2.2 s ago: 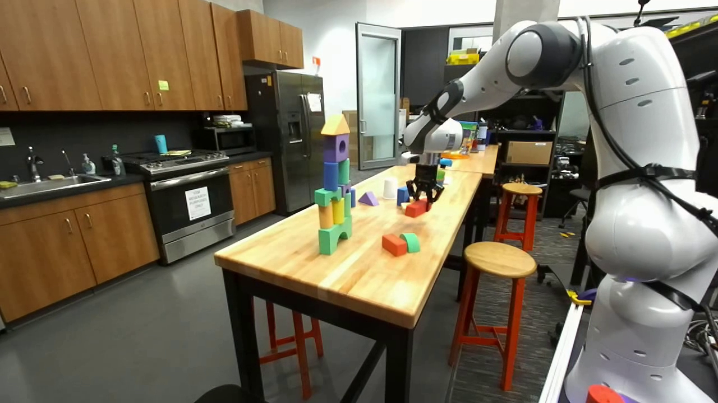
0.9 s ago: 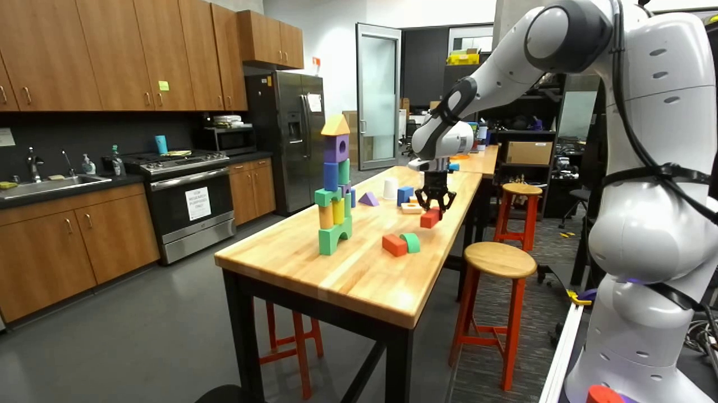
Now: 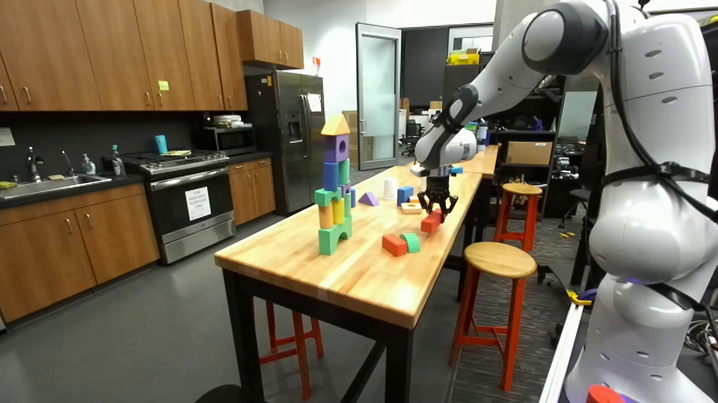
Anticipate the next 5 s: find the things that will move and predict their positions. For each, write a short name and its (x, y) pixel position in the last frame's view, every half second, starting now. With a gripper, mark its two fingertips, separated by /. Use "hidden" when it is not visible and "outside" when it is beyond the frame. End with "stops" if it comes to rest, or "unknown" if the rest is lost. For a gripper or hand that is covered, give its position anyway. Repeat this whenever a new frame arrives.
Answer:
gripper: (432, 221)/(442, 223) (429, 224)/(440, 226) (428, 224)/(438, 226) (430, 225)/(440, 227) (427, 225)/(443, 228) (427, 225)/(443, 228) (427, 225)/(443, 228) (426, 224)/(446, 227) (418, 188)/(441, 191) (441, 162)/(460, 168) (442, 166)/(461, 172)

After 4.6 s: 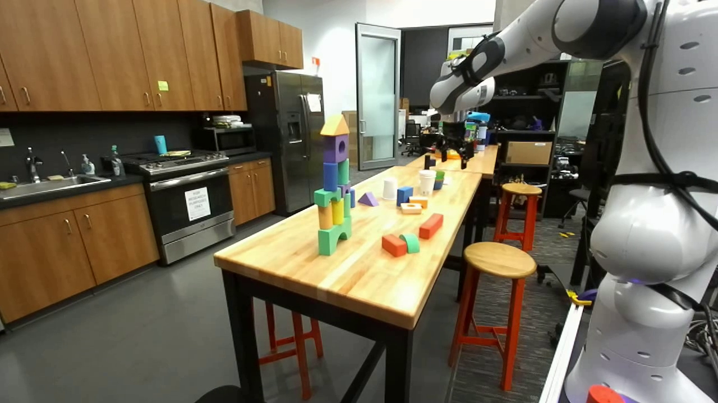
gripper: (445, 162)/(463, 169) (442, 166)/(461, 173) (442, 176)/(455, 182) (450, 179)/(453, 186) (450, 180)/(444, 189) (450, 182)/(444, 191) (461, 188)/(445, 194) (467, 181)/(448, 187) (473, 185)/(456, 191) (469, 188)/(457, 195) (466, 185)/(457, 190)

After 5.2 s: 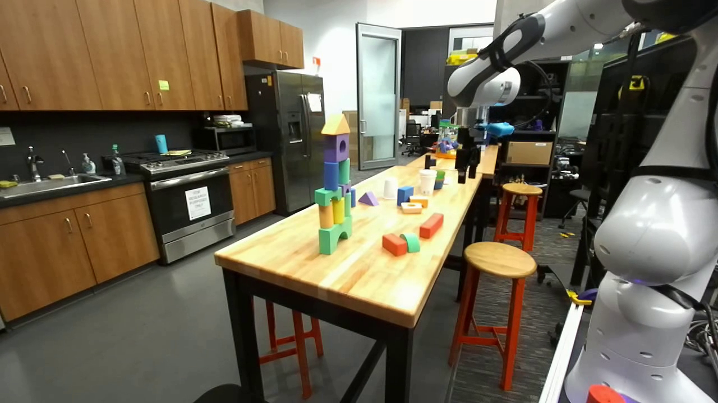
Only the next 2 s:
gripper: (471, 180)/(462, 185) (485, 168)/(474, 176) (475, 159)/(471, 171) (459, 162)/(457, 172) (458, 171)/(455, 183)

